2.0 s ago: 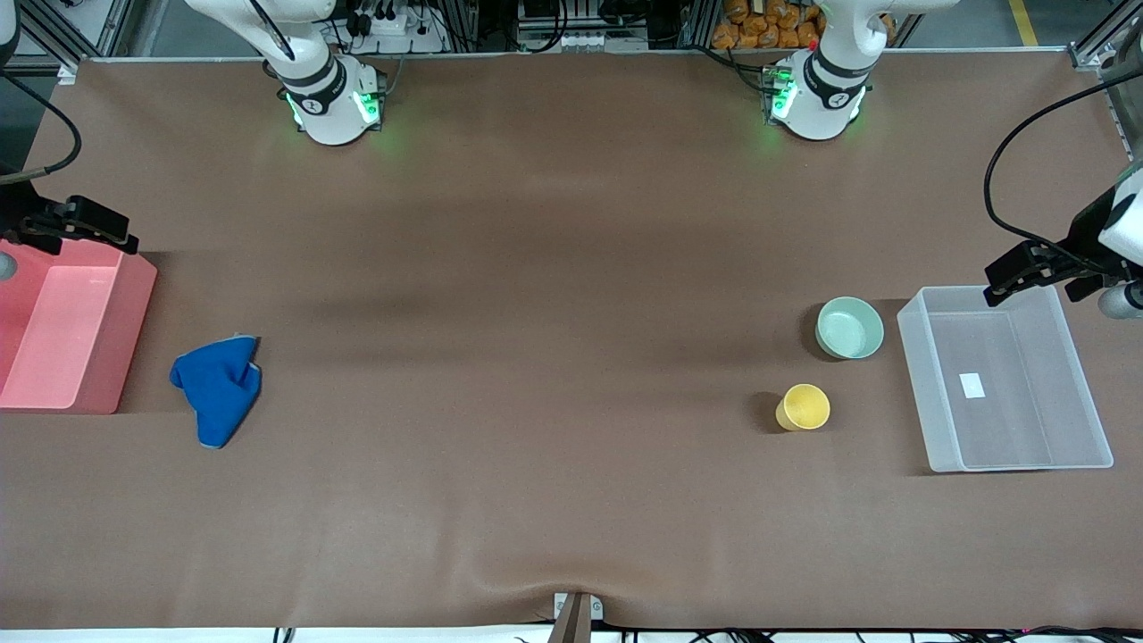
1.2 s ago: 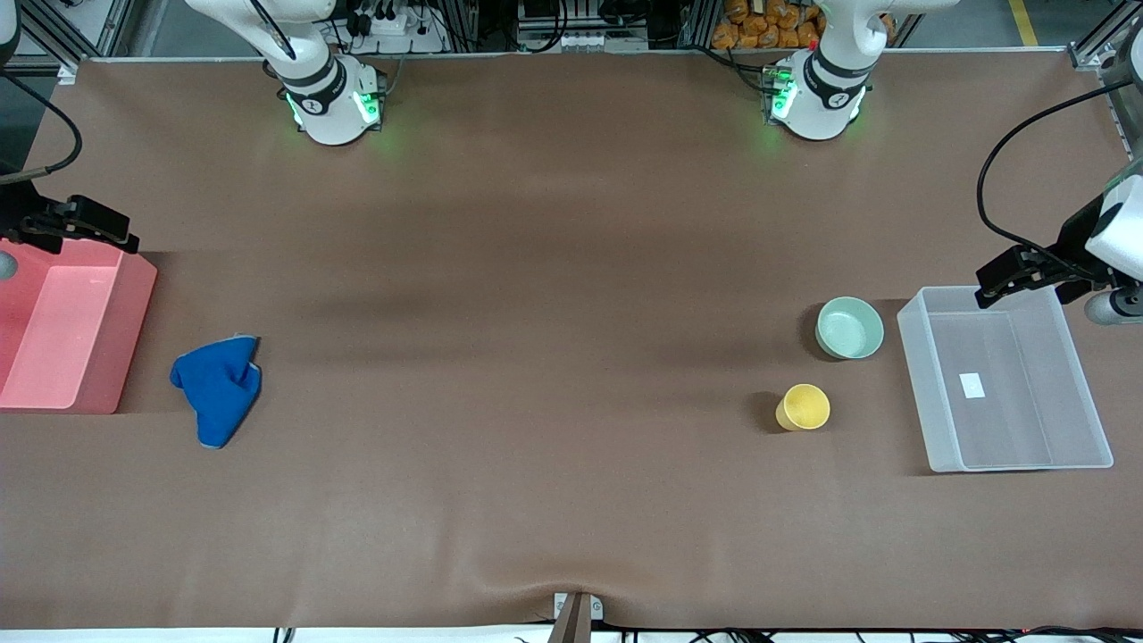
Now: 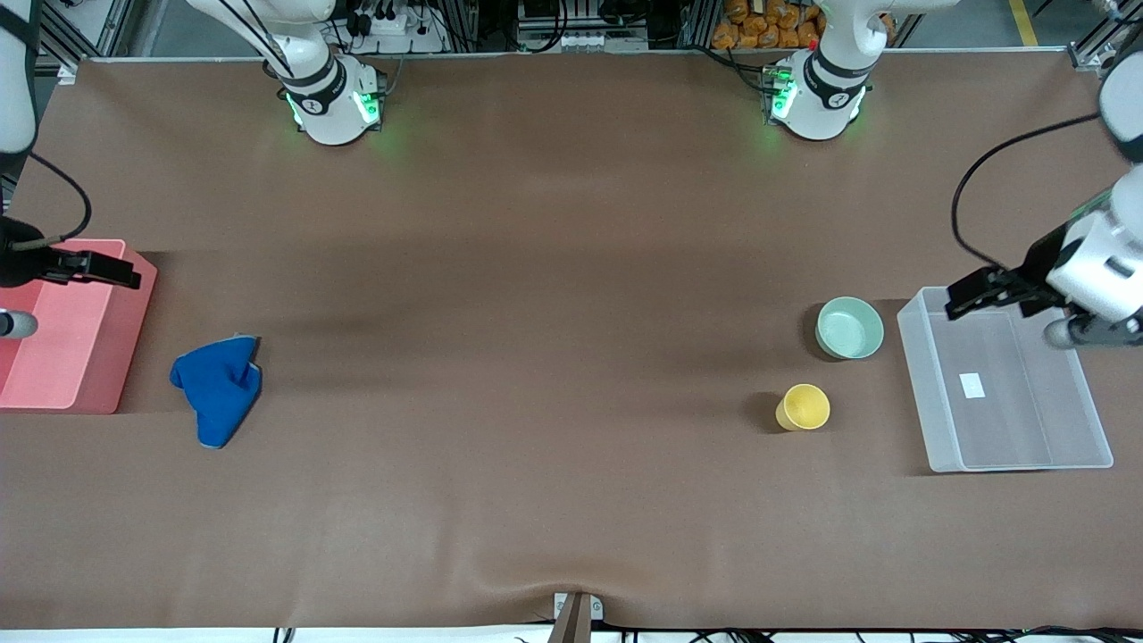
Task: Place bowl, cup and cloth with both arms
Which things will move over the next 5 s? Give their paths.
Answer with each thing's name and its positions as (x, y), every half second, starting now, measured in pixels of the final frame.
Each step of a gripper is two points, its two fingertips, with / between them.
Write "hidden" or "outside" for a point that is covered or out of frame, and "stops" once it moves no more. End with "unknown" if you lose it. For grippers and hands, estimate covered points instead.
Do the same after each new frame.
blue cloth: (218, 386) (218, 386) (218, 386) (218, 386) (218, 386) (218, 386) (220, 390) (212, 411) (147, 359) (94, 318) (63, 300)
yellow cup: (804, 407) (804, 407) (804, 407) (804, 407) (806, 413) (822, 422) (909, 410) (1006, 392) (991, 407) (982, 417) (982, 418)
robot's left gripper: (950, 316)/(1017, 312) (887, 383)/(946, 381) (843, 409)/(897, 404) (813, 416)/(860, 411) (816, 416)/(837, 414) (836, 422)/(838, 421) (933, 407)/(934, 406) (1037, 390)/(1038, 390) (1005, 411)/(1006, 411) (1003, 419)/(1005, 419) (990, 426)/(1026, 427)
robot's right gripper: (71, 278)/(136, 282) (92, 345)/(150, 339) (115, 394)/(167, 374) (147, 406)/(191, 377) (184, 404)/(223, 374) (198, 398)/(226, 376) (218, 391)/(219, 390) (193, 398)/(195, 397) (114, 344)/(116, 343) (74, 290)/(76, 289) (50, 279)/(52, 278)

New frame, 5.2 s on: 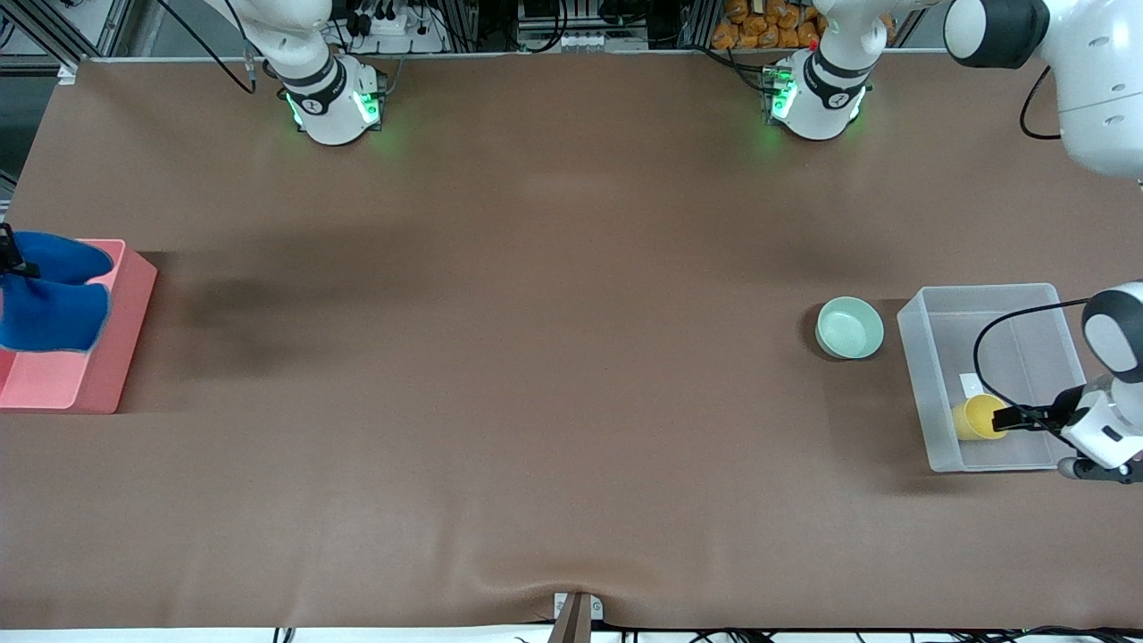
blue cloth: (52, 293) (28, 264) hidden hidden (7, 329) (19, 324) (38, 312) (54, 310) (62, 321) (68, 327) (69, 331)
pale green bowl: (850, 329) (850, 329) (850, 329) (850, 329) (850, 329) (850, 329) (853, 334) (876, 343) (960, 343) (1023, 339) (1021, 337)
robot's left gripper: (998, 426)/(1050, 428) (993, 392)/(1053, 393) (929, 384)/(985, 382) (878, 366)/(927, 362) (832, 363)/(875, 352) (807, 349)/(846, 338) (817, 343)/(824, 341) (839, 354)/(841, 354) (929, 360)/(931, 359) (996, 344)/(998, 344) (993, 344)/(995, 344)
robot's right gripper: (34, 273)/(36, 272) outside outside outside outside outside (35, 300)/(36, 299) (40, 301)/(41, 300) (56, 315)/(57, 314) (60, 318)/(62, 317) (51, 328)/(78, 323)

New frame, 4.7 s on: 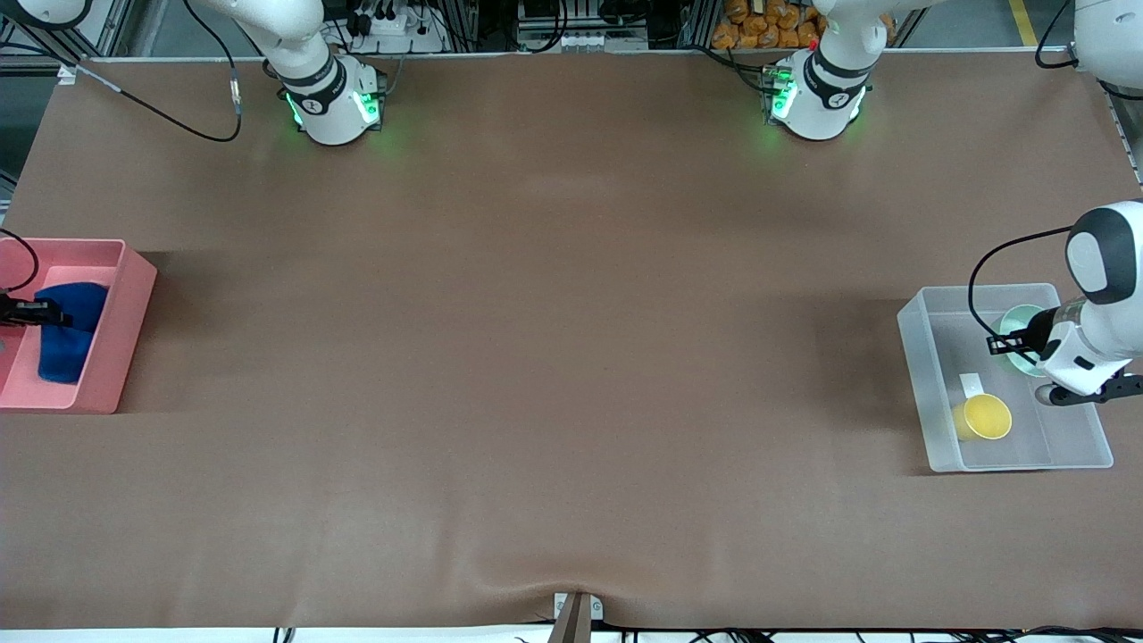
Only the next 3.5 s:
pale green bowl: (1032, 339) (1013, 336) (998, 334) stops
robot's left gripper: (995, 347)/(997, 347) (987, 341)/(988, 341) (980, 333)/(993, 332) (986, 345)/(1038, 343) (970, 364)/(1030, 362) (943, 351)/(1007, 349) (983, 314)/(1053, 311) (1033, 270)/(1112, 268)
robot's right gripper: (62, 322)/(70, 321) (30, 329)/(71, 321) (6, 324)/(60, 318) (46, 321)/(104, 319) (62, 282)/(122, 284) (70, 237)/(132, 241) (40, 223)/(109, 223) (38, 224)/(111, 224)

